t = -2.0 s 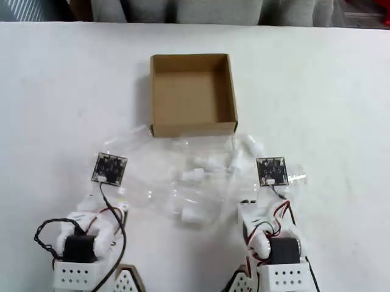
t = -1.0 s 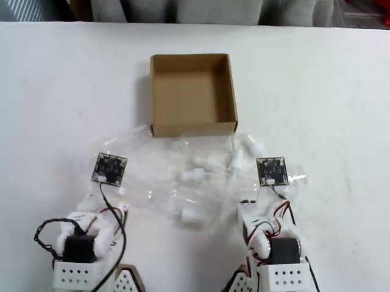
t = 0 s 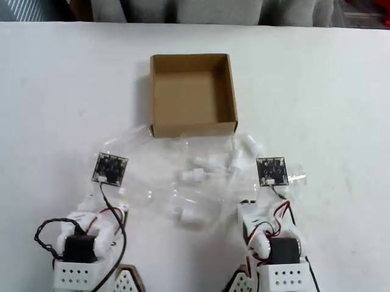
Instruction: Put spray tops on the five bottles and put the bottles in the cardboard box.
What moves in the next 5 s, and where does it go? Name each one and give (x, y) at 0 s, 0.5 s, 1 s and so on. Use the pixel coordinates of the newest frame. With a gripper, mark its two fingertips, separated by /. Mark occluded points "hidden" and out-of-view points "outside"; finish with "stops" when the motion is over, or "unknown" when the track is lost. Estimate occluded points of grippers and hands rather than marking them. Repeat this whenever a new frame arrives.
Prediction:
clear plastic bottle: (124, 142) (124, 142) (124, 142) (124, 142) (124, 141) (122, 137) (116, 123) (115, 119) (115, 114) (117, 121) (117, 128)
left gripper: (111, 187)/(116, 188) (95, 166)/(101, 166) (79, 145)/(85, 144) (82, 142)/(88, 140) (97, 153)/(102, 150) (105, 160)/(110, 157) (99, 152)/(105, 149) (95, 147)/(106, 137) (103, 144)/(128, 111) (102, 141)/(125, 102) (104, 136)/(124, 99)

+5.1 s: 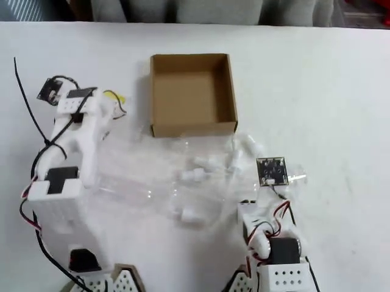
clear plastic bottle: (116, 128) (115, 129) (114, 129) (113, 134) (117, 142) (118, 143) stops
left gripper: (106, 135)/(125, 100) (106, 132)/(122, 99) (105, 133)/(115, 114) (105, 128)/(128, 117) (111, 130)/(133, 131) (113, 130)/(135, 134) stops
right gripper: (263, 195)/(268, 195) (263, 195)/(268, 195) (263, 195)/(268, 195) (266, 197)/(271, 196) (262, 175)/(267, 173) (253, 153)/(259, 152) (241, 152)/(248, 152) (233, 159)/(247, 157) (230, 163)/(251, 159) (229, 166)/(249, 163) (232, 165)/(248, 164)

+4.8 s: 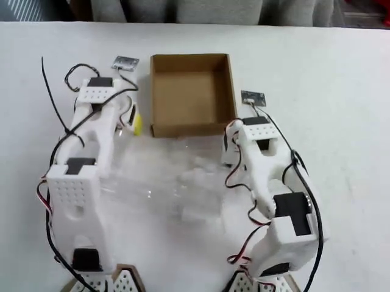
clear plastic bottle: (120, 144) (121, 144) (118, 116) (134, 109) (148, 98) (157, 100) (160, 105) stops
white spray top: (238, 165) (240, 164) (240, 164) (243, 164) (245, 112) (220, 44) (186, 9) (186, 12) (188, 15) (185, 19) (180, 23)
left gripper: (116, 131)/(138, 135) (116, 131)/(138, 135) (108, 99)/(135, 100) (135, 89)/(166, 94) (141, 85)/(175, 85) (147, 88)/(183, 88) (150, 91)/(186, 93) stops
right gripper: (232, 165)/(248, 165) (233, 164)/(247, 163) (233, 164)/(247, 163) (236, 163)/(250, 162) (239, 114)/(253, 114) (212, 38)/(230, 38) (175, 0)/(196, 0) (174, 0)/(196, 0) (176, 3)/(199, 2) (173, 9)/(196, 7) (168, 17)/(190, 14)

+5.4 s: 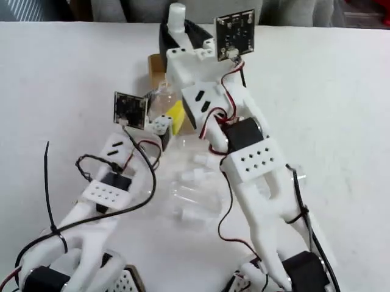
clear plastic bottle: (161, 106) (161, 106) (161, 107) (161, 107) (158, 104) (148, 91) (143, 80) (145, 88) (146, 93) (148, 99) (149, 101)
white spray top: (175, 26) (170, 58) (167, 71) (169, 74) (163, 74) (147, 60) (135, 47) (138, 56) (142, 60) (149, 66) (150, 69)
left gripper: (151, 92)/(185, 95) (151, 93)/(185, 95) (150, 93)/(185, 95) (151, 93)/(186, 96) (148, 90)/(182, 93) (137, 77)/(169, 76) (130, 66)/(159, 63) (132, 74)/(163, 70) (134, 79)/(166, 76) (137, 84)/(171, 83) (138, 86)/(171, 85)
right gripper: (163, 23)/(185, 20) (159, 56)/(178, 52) (156, 72)/(180, 66) (175, 59)/(207, 52) (211, 67)/(239, 63) (205, 128)/(218, 125) (164, 146)/(169, 144) (157, 143)/(162, 141) (157, 144)/(162, 142) (157, 143)/(162, 140) (156, 140)/(162, 135)

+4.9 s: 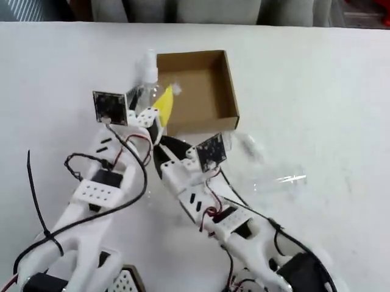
brown cardboard box: (193, 94) (193, 94) (193, 94) (193, 94) (193, 94) (193, 94) (193, 94) (193, 94) (195, 98) (190, 106) (187, 109)
clear plastic bottle: (149, 101) (149, 102) (150, 102) (149, 102) (147, 102) (146, 102) (147, 103) (147, 102) (143, 94) (142, 97) (142, 90)
white spray top: (150, 69) (149, 70) (148, 71) (146, 72) (145, 72) (143, 73) (144, 75) (143, 74) (139, 65) (137, 68) (137, 61)
clear plastic bottle: (202, 145) (202, 145) (202, 145) (202, 145) (202, 145) (202, 145) (202, 145) (202, 145) (201, 149) (198, 158) (196, 161)
white spray top: hidden hidden hidden hidden hidden (210, 161) (210, 161) (210, 162) (210, 165) (210, 175) (210, 177)
white spray top: hidden hidden hidden hidden hidden (196, 175) (196, 175) (196, 175) (196, 177) (195, 185) (195, 188)
left gripper: (138, 86)/(171, 85) (138, 86)/(172, 85) (138, 86)/(172, 85) (137, 86)/(171, 85) (136, 86)/(170, 85) (135, 86)/(169, 85) (136, 89)/(169, 88) (135, 89)/(168, 88) (131, 81)/(162, 80) (129, 84)/(160, 82) (130, 76)/(161, 75)
right gripper: (155, 140)/(161, 136) (156, 138)/(162, 134) (157, 136)/(163, 132) (179, 126)/(187, 123) (207, 115)/(216, 111) (229, 106)/(239, 102) (228, 107)/(242, 103) (229, 108)/(243, 104) (231, 110)/(237, 107) (227, 119)/(233, 116) (224, 121)/(230, 118)

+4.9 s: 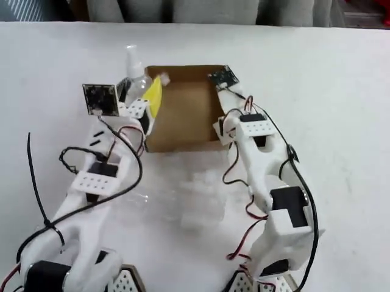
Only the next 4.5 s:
clear plastic bottle: (140, 91) (150, 83) (160, 75) (165, 71) (167, 73) (168, 74) (167, 72) (168, 75) (167, 76) (166, 78)
white spray top: (134, 63) (147, 56) (160, 48) (166, 46) (168, 48) (169, 49) (167, 47) (169, 50) (166, 51) (165, 53)
left gripper: (127, 78)/(159, 76) (139, 68)/(169, 68) (151, 58)/(180, 61) (156, 54)/(185, 58) (158, 55)/(185, 59) (159, 56)/(185, 59) (157, 54)/(184, 59) (156, 58)/(186, 63) (154, 61)/(186, 65) (151, 63)/(185, 68)

